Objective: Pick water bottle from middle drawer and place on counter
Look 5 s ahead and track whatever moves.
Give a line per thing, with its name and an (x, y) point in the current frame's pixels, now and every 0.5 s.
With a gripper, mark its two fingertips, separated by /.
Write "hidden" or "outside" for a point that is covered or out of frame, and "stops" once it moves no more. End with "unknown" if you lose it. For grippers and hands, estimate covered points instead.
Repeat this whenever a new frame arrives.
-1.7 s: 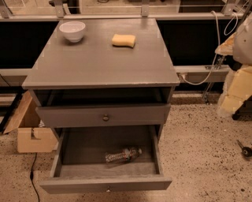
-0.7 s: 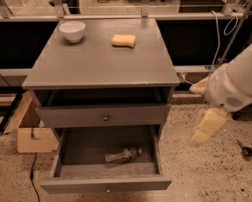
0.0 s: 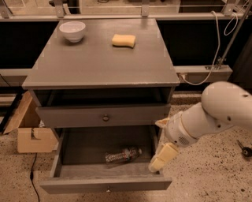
robot gripper with yellow fingers: (152, 170)/(156, 123) (150, 167)/(155, 121) (145, 167)/(150, 123) (138, 167)/(144, 128) (130, 167)/(137, 132) (125, 166)/(131, 133) (120, 167)/(127, 135) (118, 168)/(124, 137) (117, 168)/(123, 141) (118, 166)/(122, 146) (118, 164)/(122, 151)

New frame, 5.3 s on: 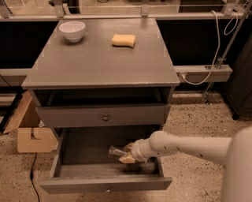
clear plastic water bottle: (127, 155) (133, 149) (148, 141) (146, 139) (144, 126) (136, 101) (126, 86) (123, 75) (119, 60) (114, 51) (113, 47)
robot gripper with yellow fingers: (120, 160)/(123, 149) (126, 155)/(128, 141) (141, 149)/(144, 131) (140, 146)/(143, 129) (138, 135)/(140, 115) (129, 112)/(131, 90) (120, 97)/(122, 76) (117, 84)/(118, 64) (113, 69)/(113, 50) (108, 58)/(110, 43) (106, 54)/(109, 41)

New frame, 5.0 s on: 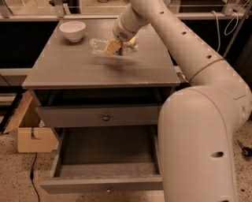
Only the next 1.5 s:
robot gripper with yellow fingers: (106, 54)/(109, 41) (108, 53)/(111, 40) (109, 52)/(112, 39) (112, 49)/(116, 35)

